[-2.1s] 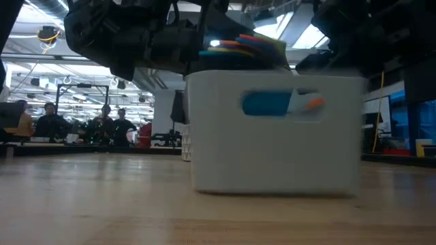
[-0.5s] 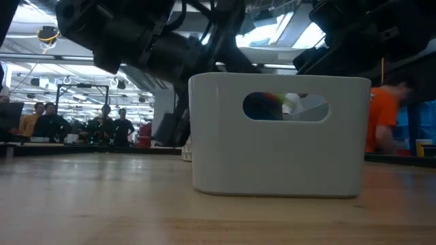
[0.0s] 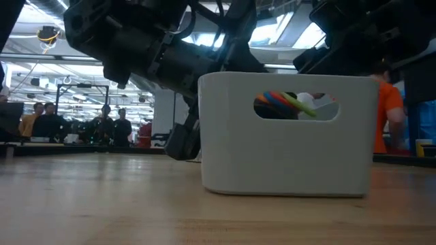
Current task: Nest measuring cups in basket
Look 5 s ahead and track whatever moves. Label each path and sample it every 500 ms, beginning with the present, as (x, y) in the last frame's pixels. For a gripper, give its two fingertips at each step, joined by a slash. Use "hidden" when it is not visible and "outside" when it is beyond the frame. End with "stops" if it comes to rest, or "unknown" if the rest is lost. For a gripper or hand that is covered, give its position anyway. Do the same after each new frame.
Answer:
white plastic basket: (287, 134) (288, 135) (284, 135) (279, 134) (276, 133) (275, 133) (274, 130) (275, 127) (277, 128) stops
stack of colorful measuring cups: (267, 124) (282, 118) (285, 119) (279, 116) (276, 114) (276, 114) (276, 113) (277, 113) (277, 114) (279, 114) (281, 113)
robot's left gripper: (285, 117)/(292, 101) (283, 122)/(294, 95) (281, 124)/(295, 93) (279, 124)/(294, 94) (278, 124)/(293, 94) (278, 124)/(293, 94) (278, 125)/(293, 94) (279, 124)/(293, 94) (279, 126)/(293, 96) (281, 123)/(295, 93) (281, 124)/(296, 90)
robot's right gripper: (301, 84)/(289, 88) (301, 84)/(289, 88) (301, 83)/(289, 87) (296, 75)/(285, 80) (288, 83)/(282, 92) (292, 107)/(287, 115) (291, 121)/(287, 126) stops

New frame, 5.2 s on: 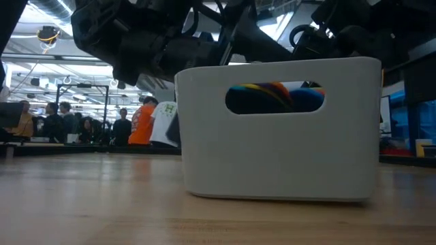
white plastic basket: (279, 130) (281, 129) (278, 130) (275, 130) (301, 131) (334, 132) (333, 132) (339, 132) (346, 132) stops
stack of colorful measuring cups: (282, 112) (285, 111) (281, 115) (277, 120) (273, 124) (268, 128) (268, 131) (276, 131) (281, 130) stops
robot's left gripper: (279, 126)/(298, 85) (278, 128)/(299, 80) (263, 130)/(289, 85) (273, 123)/(298, 79) (266, 117)/(292, 75) (248, 121)/(278, 81) (236, 124)/(271, 82) (214, 114)/(249, 76) (205, 89)/(237, 50) (199, 43)/(213, 11) outside
robot's right gripper: (288, 122)/(287, 124) (288, 123)/(287, 124) (288, 122)/(287, 124) (288, 122)/(287, 123) (288, 122)/(287, 123) (288, 121)/(287, 123) (288, 121)/(287, 122) (287, 121)/(287, 122) (287, 121)/(286, 122) (287, 118)/(284, 121) (287, 45)/(283, 52)

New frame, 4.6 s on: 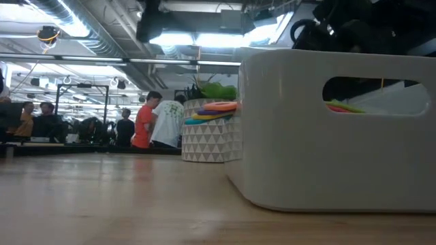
robot's left gripper: (196, 30)/outside outside outside (123, 21)/(113, 8) (113, 28)/(102, 17) (114, 48)/(104, 39) (115, 47)/(105, 38) (115, 48)/(105, 40) (115, 63)/(110, 59) (118, 63)/(116, 60) (121, 63)/(115, 60)
robot's right gripper: (285, 114)/(282, 117) (295, 12)/(291, 20) outside outside outside outside (355, 32)/(350, 36) (344, 51)/(340, 54) (341, 63)/(338, 66) stops

